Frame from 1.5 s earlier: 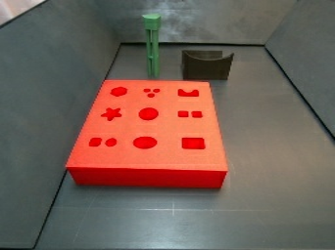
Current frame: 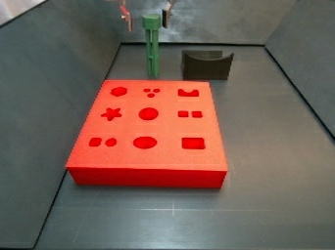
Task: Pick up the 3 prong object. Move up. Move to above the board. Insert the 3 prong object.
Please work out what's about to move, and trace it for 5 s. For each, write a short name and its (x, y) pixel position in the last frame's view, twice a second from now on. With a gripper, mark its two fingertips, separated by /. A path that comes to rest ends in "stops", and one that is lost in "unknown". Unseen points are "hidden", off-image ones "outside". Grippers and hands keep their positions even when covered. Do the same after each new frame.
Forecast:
green three-prong peg: (152, 44) (149, 45) (149, 44) (150, 41) (150, 28) (151, 20) (152, 12) (154, 6) (159, 10) (162, 15) (160, 28)
gripper: (164, 28)/(134, 31) (154, 35)/(141, 36) (155, 33)/(142, 35) (156, 33)/(142, 35) (156, 11)/(141, 13) outside outside outside outside outside (173, 2)/(149, 2)

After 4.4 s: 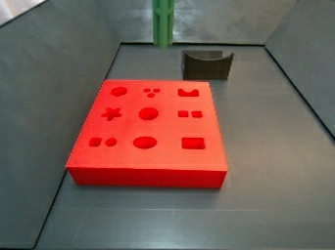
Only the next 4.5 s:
green three-prong peg: (163, 13) (160, 25) (158, 34) (156, 40) (154, 45) (152, 49) (151, 51) (149, 52) (145, 60) (142, 65)
gripper: outside outside (169, 18)/(146, 19) (169, 29)/(147, 30) (166, 32)/(144, 33) (163, 37)/(142, 37) (163, 38)/(142, 38) (161, 38)/(140, 38) (152, 43)/(132, 43) (158, 60)/(138, 61)

